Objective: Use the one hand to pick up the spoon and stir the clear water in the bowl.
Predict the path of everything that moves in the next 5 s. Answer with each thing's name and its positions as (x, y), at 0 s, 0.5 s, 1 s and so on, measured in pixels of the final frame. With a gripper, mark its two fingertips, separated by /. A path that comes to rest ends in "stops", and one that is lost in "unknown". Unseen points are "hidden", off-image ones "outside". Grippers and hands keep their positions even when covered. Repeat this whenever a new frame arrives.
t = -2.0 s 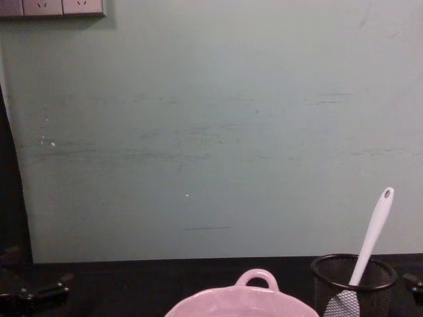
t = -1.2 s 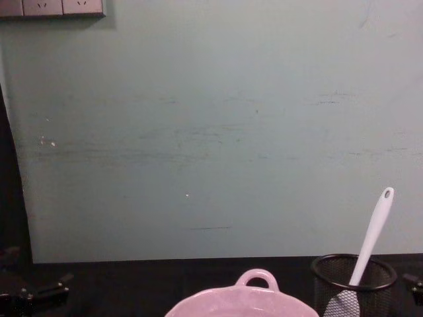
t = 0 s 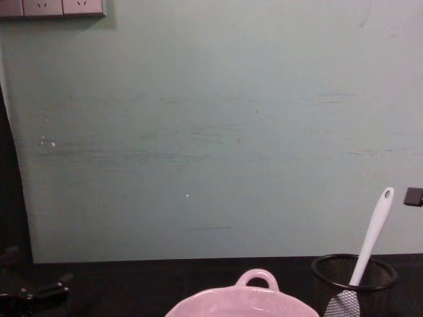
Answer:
white spatula spoon: (360, 268) (360, 268) (360, 268) (360, 268) (359, 267) (365, 256) (386, 196) (364, 150) (283, 165) (249, 241) (220, 274)
robot's right gripper: (413, 197)/outside (372, 204)/(406, 225) (361, 204)/(394, 223) (366, 206)/(390, 220) (376, 211)/(384, 216) (381, 209)/(385, 212) (404, 131)/(407, 131) (386, 72)/(388, 71) (281, 96)/(284, 95) (249, 182)/(253, 180) (229, 217)/(232, 213)

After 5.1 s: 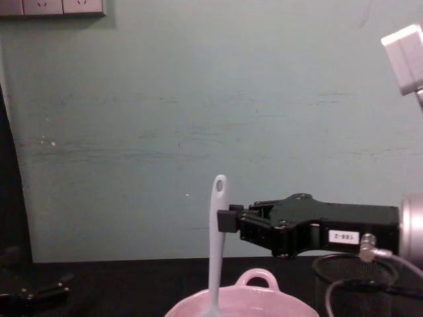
white spatula spoon: (214, 278) (234, 262) (255, 262) (238, 273) (226, 259) (256, 254) (240, 274) (230, 284) (244, 282) (259, 279) (232, 269)
robot's right gripper: (222, 218)/(226, 215) (231, 204)/(235, 200) (269, 206)/(273, 203) (239, 220)/(243, 217) (226, 201)/(231, 198) (265, 192)/(270, 189) (258, 220)/(262, 217) (219, 219)/(225, 216) (258, 205)/(263, 201) (267, 218)/(272, 215) (231, 215)/(236, 213)

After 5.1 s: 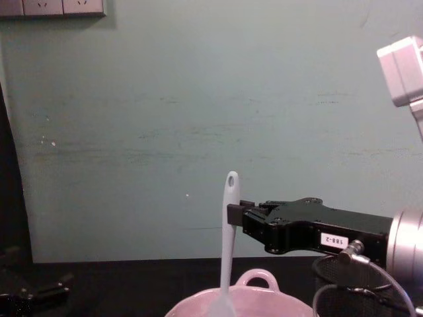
white spatula spoon: (226, 267) (266, 262) (249, 291) (215, 273) (254, 262) (243, 262) (232, 262) (242, 271) (264, 285) (244, 272) (249, 270)
robot's right gripper: (232, 212)/(237, 209) (270, 207)/(275, 204) (258, 228)/(262, 225) (223, 216)/(228, 213) (258, 210)/(263, 207) (262, 219)/(267, 215) (228, 215)/(233, 213) (263, 203)/(269, 200) (274, 224)/(279, 221) (237, 222)/(243, 219) (266, 205)/(271, 203)

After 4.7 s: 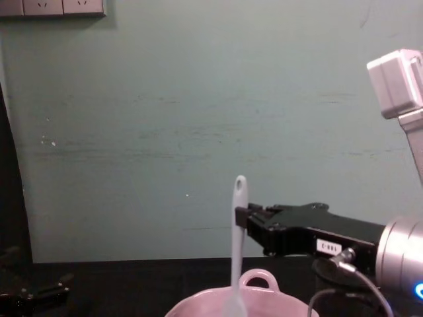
white spatula spoon: (236, 267) (258, 272) (237, 282) (231, 282) (254, 275) (250, 270) (245, 265) (251, 248) (273, 212) (305, 179) (364, 168)
robot's right gripper: (239, 215)/(245, 212) (277, 211)/(283, 208) (243, 228)/(249, 225) (223, 223)/(229, 219) (257, 220)/(262, 216) (235, 227)/(240, 224) (227, 214)/(232, 211) (257, 212)/(262, 209) (268, 193)/(273, 192) (329, 105)/(334, 107) (397, 105)/(402, 108)

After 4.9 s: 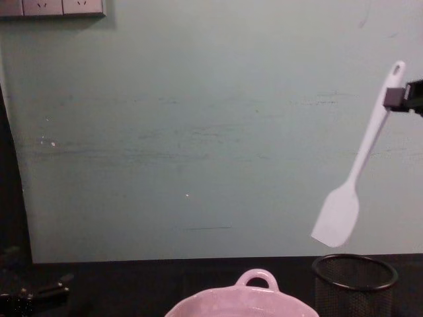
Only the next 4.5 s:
white spatula spoon: (361, 160) (375, 199) (372, 231) (370, 257) (369, 264) (371, 265) (373, 267) stops
robot's right gripper: (388, 96)/(392, 99) (404, 138)/(408, 141) (396, 181)/(400, 183) (391, 200)/(396, 202) (387, 210)/(392, 212) (388, 211)/(393, 213) (377, 207)/(396, 216) (367, 208)/(403, 216) (392, 222)/outside outside

